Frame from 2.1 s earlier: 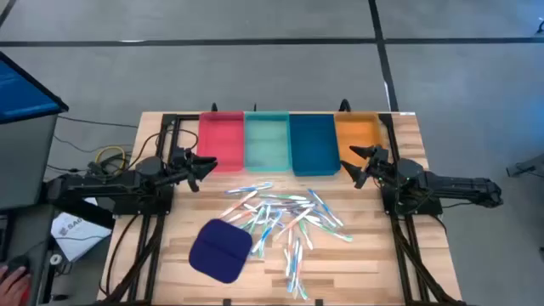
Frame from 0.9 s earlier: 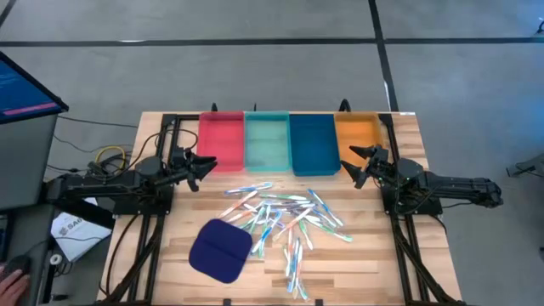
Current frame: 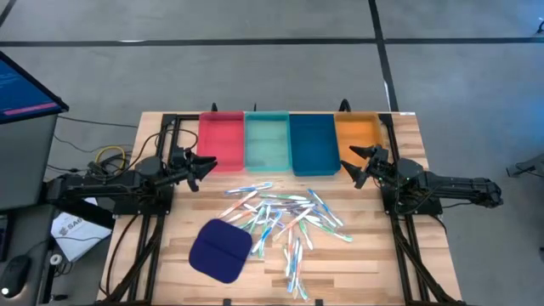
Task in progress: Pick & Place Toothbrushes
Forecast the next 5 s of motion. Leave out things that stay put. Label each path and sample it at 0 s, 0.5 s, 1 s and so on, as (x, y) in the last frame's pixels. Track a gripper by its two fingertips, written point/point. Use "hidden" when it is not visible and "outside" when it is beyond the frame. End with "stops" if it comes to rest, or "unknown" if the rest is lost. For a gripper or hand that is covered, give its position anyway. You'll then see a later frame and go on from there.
robot's left gripper: (217, 158)/(218, 162) (217, 158)/(218, 162) (214, 154)/(215, 158) (203, 144)/(200, 146) (187, 130)/(181, 131) (186, 125)/(179, 126) (215, 122)/(209, 124) (220, 123)/(216, 125) (223, 124)/(219, 125) (224, 126)/(219, 128) (225, 129)/(220, 131)
robot's right gripper: (341, 160)/(349, 147) (341, 160)/(349, 147) (341, 160)/(349, 147) (341, 160)/(349, 147) (341, 160)/(350, 146) (380, 131)/(365, 131) (395, 127)/(378, 123) (364, 142)/(365, 135) (369, 123)/(363, 119) (380, 110)/(368, 109) (356, 170)/(342, 163)

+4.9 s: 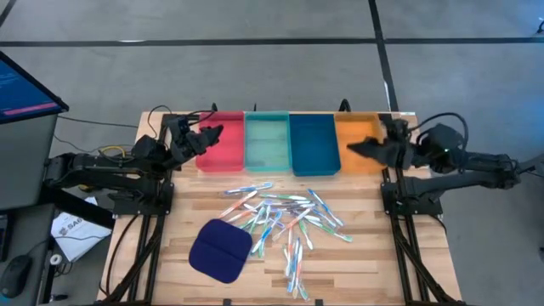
robot's left gripper: (224, 128)/(220, 130) (226, 130)/(221, 132) (242, 151)/(240, 155) (246, 157)/(245, 161) (246, 163)/(246, 167) (246, 167)/(245, 171) stops
robot's right gripper: (359, 155)/(345, 150) (349, 223)/(349, 216) (349, 230)/(353, 222) (343, 220)/(355, 216) (335, 214)/(349, 207) (320, 211)/(331, 200) (320, 211)/(332, 201) (320, 209)/(333, 200) (320, 212)/(333, 204) (322, 213)/(332, 208) (326, 212)/(329, 210)

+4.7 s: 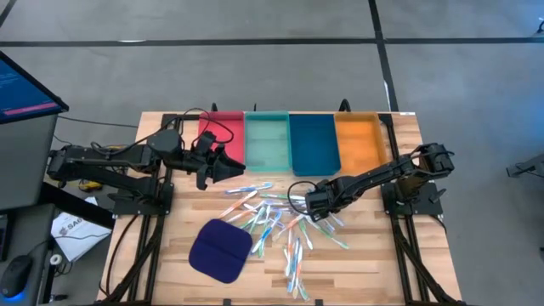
blue and white toothbrush: (326, 208) (328, 207) (333, 196) (337, 171) (334, 152) (331, 138) (328, 130) (322, 126) (310, 119) (300, 115) (286, 120)
robot's left gripper: (246, 169)/(244, 173) (246, 168)/(244, 172) (246, 168)/(244, 172) (246, 166)/(244, 170) (246, 165)/(244, 169) (246, 165)/(244, 169) (246, 164)/(245, 168) (233, 157)/(235, 161) (242, 140)/(243, 143) (259, 140)/(259, 141) (268, 125)/(266, 124)
robot's right gripper: (324, 213)/(331, 209) (326, 213)/(327, 212) (333, 200)/(334, 200) (339, 174)/(340, 174) (327, 150)/(327, 150) (329, 136)/(330, 136) (326, 131)/(326, 131) (318, 133)/(319, 133) (306, 124)/(307, 124) (296, 119)/(296, 119) (283, 125)/(283, 125)

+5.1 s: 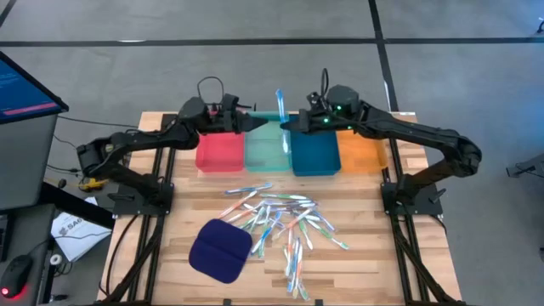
blue and white toothbrush: (283, 122) (279, 122) (272, 124) (268, 123) (265, 121) (265, 119) stops
robot's right gripper: (280, 126)/(280, 126) (277, 128)/(277, 128) (270, 129)/(270, 129) (263, 130)/(263, 130) (264, 126)/(264, 126) (263, 124)/(264, 124) stops

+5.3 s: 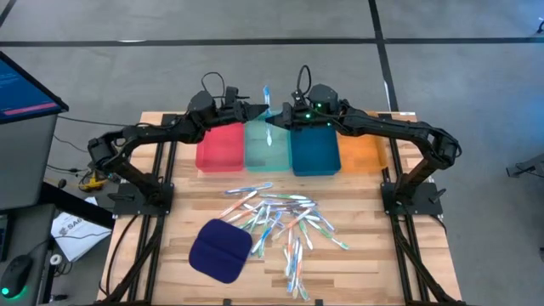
blue and white toothbrush: (268, 116) (268, 116) (268, 117) (253, 123) (238, 128) (216, 134) (213, 137) (211, 139) (217, 146) stops
robot's left gripper: (270, 108)/(270, 108) (271, 111)/(271, 110) (271, 112)/(271, 112) (265, 109)/(265, 109) (248, 116)/(249, 115) (217, 129)/(217, 129) (217, 135)/(218, 135) (213, 134)/(213, 134) (210, 134)/(214, 134) (223, 130)/(226, 130) (233, 123)/(233, 124)
robot's right gripper: (266, 121)/(266, 121) (266, 121)/(266, 121) (265, 121)/(266, 121) (267, 116)/(271, 119) (271, 113)/(275, 115) (271, 118)/(275, 120) (271, 119)/(275, 122) (271, 124)/(276, 126) (271, 123)/(276, 126) (270, 120)/(273, 121) (270, 122)/(267, 124)

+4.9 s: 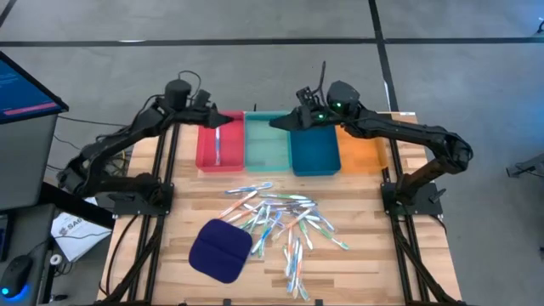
robot's left gripper: (233, 120)/(234, 120) (230, 145)/(230, 147) (234, 167)/(233, 168) (243, 187)/(242, 189) (244, 196)/(243, 198) (244, 196)/(244, 198) (244, 200)/(244, 202) (253, 182)/(253, 184) (269, 176)/(270, 177) stops
robot's right gripper: (269, 122)/(268, 124) (274, 120)/(264, 122) (283, 186)/(269, 187) (296, 229)/(308, 225) (318, 240)/(328, 228) (327, 263)/(334, 248) (311, 263)/(323, 251) (320, 253)/(330, 239) (326, 244)/(332, 229) (321, 245)/(325, 230) (321, 242)/(324, 227)

